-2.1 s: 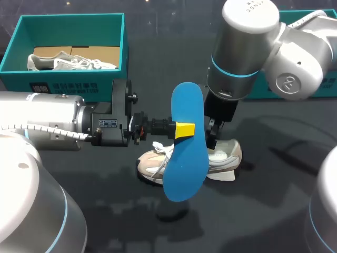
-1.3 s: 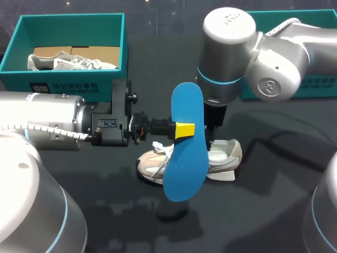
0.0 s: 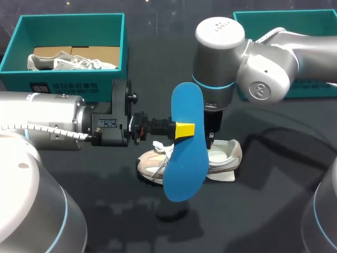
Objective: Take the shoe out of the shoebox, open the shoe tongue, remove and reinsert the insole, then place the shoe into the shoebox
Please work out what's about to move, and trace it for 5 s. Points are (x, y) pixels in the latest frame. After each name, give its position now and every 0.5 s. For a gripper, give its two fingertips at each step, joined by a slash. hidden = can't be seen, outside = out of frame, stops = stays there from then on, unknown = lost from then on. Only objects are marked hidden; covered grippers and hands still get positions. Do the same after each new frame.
white and beige sneaker: (190, 161) (187, 160) (184, 153) (185, 151) (186, 148) (187, 146) (188, 150) (188, 154) (188, 157) (188, 159) (188, 160)
robot's right gripper: (204, 153)/(205, 150) (204, 152)/(204, 151) (201, 149)/(202, 148) (205, 149)/(205, 149) (202, 152)/(203, 152) (202, 153)/(203, 153) (201, 158)/(202, 158) (202, 163)/(203, 163) (201, 167)/(203, 167) (200, 171)/(201, 171) (193, 169)/(206, 169)

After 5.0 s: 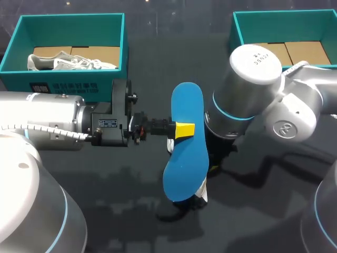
blue and black insole: (186, 143) (186, 143) (186, 143) (186, 143) (186, 143) (186, 143) (186, 143) (186, 139) (183, 125) (178, 109) (179, 110)
robot's left gripper: (194, 128)/(194, 129) (194, 128)/(194, 129) (194, 128)/(194, 129) (194, 128)/(194, 129) (194, 128)/(194, 129) (194, 128)/(194, 129) (194, 128)/(194, 129) (194, 128)/(194, 129) (188, 113)/(188, 114) (185, 105)/(185, 106) (184, 111)/(184, 112)
robot's right gripper: (193, 169)/(206, 169) (187, 151)/(214, 153) (198, 147)/(224, 151) (207, 132)/(230, 139) (212, 117)/(230, 127) (220, 117)/(233, 129) (218, 106)/(226, 123) (220, 100)/(223, 122) stops

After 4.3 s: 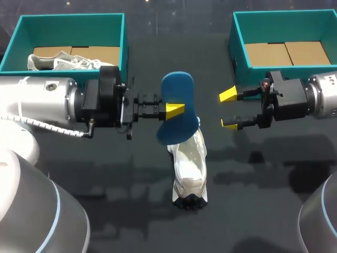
blue and black insole: (178, 109) (179, 110) (179, 111) (180, 111) (182, 112) (183, 111) (187, 112) (193, 112) (196, 111) (198, 110) (199, 109)
robot's left gripper: (184, 106)/(184, 107) (184, 107)/(184, 109) (188, 111)/(188, 113) (187, 117)/(186, 118) (190, 119)/(190, 121) (191, 123)/(190, 124) (193, 124)/(193, 125) (201, 125)/(200, 126) (203, 122)/(203, 123) (207, 122)/(206, 123) (207, 121)/(207, 122)
robot's right gripper: (219, 100)/(221, 122) (219, 100)/(221, 122) (219, 100)/(221, 122) (219, 100)/(221, 122) (219, 100)/(221, 122) (219, 100)/(221, 122) (218, 97)/(219, 119) (200, 94)/(203, 116) (196, 97)/(200, 119) (190, 106)/(192, 117) (190, 106)/(191, 114)

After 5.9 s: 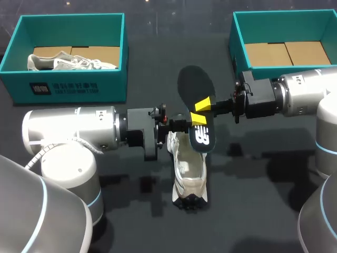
blue and black insole: (198, 107) (197, 108) (196, 112) (194, 116) (192, 120) stops
robot's left gripper: (205, 122)/(205, 123) (204, 118)/(202, 125) (182, 91)/(175, 114) (174, 91)/(167, 113) (173, 78)/(158, 98) (181, 66)/(161, 85) (191, 61)/(165, 79) (205, 54)/(174, 69) (215, 61)/(182, 71) (219, 70)/(184, 75) (212, 73)/(178, 75)
robot's right gripper: (195, 108)/(195, 110) (194, 109)/(194, 110) (193, 114)/(193, 115) (192, 115)/(192, 116) (189, 120)/(189, 122) stops

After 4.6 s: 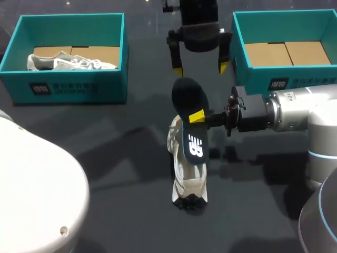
blue and black insole: (192, 120) (192, 120) (192, 120) (192, 120) (192, 120) (192, 120) (192, 120) (191, 120) (187, 119) (183, 119) (178, 119)
robot's left gripper: (217, 71)/(183, 76) (215, 70)/(180, 74) (207, 66)/(174, 78) (189, 69)/(159, 85) (182, 72)/(157, 91) (164, 83)/(145, 103) (163, 87)/(150, 108) (163, 91)/(154, 114) (169, 95)/(164, 119) (174, 96)/(170, 117) (180, 106)/(178, 115)
robot's right gripper: (189, 120)/(189, 121) (189, 120)/(189, 121) (188, 120)/(188, 121) (188, 120)/(188, 121) (188, 120)/(188, 121) (189, 120)/(189, 121) (189, 120)/(189, 121) (188, 120)/(188, 121) (183, 120)/(183, 121) (179, 118)/(179, 119) (174, 119)/(174, 120)

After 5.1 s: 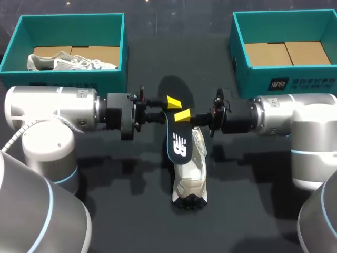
blue and black insole: (177, 119) (177, 119) (176, 120) (170, 120) (159, 123) (155, 126) (153, 130) (155, 136) (155, 141) (156, 149) (159, 159)
robot's left gripper: (180, 107)/(179, 115) (180, 108)/(180, 114) (181, 109)/(180, 112) (176, 109)/(175, 110) (162, 112)/(162, 113) (157, 117)/(157, 119) (159, 120)/(159, 122) (159, 130)/(158, 131) (161, 135)/(161, 137) (160, 139)/(159, 141) (164, 163)/(164, 165)
robot's right gripper: (174, 119)/(174, 120) (174, 118)/(174, 120) (173, 119)/(173, 120) (182, 117)/(181, 129) (198, 115)/(195, 134) (210, 118)/(210, 130) (216, 127)/(217, 133) (226, 143)/(229, 139) (232, 158)/(236, 146) (233, 172)/(239, 158) (222, 190)/(228, 166)

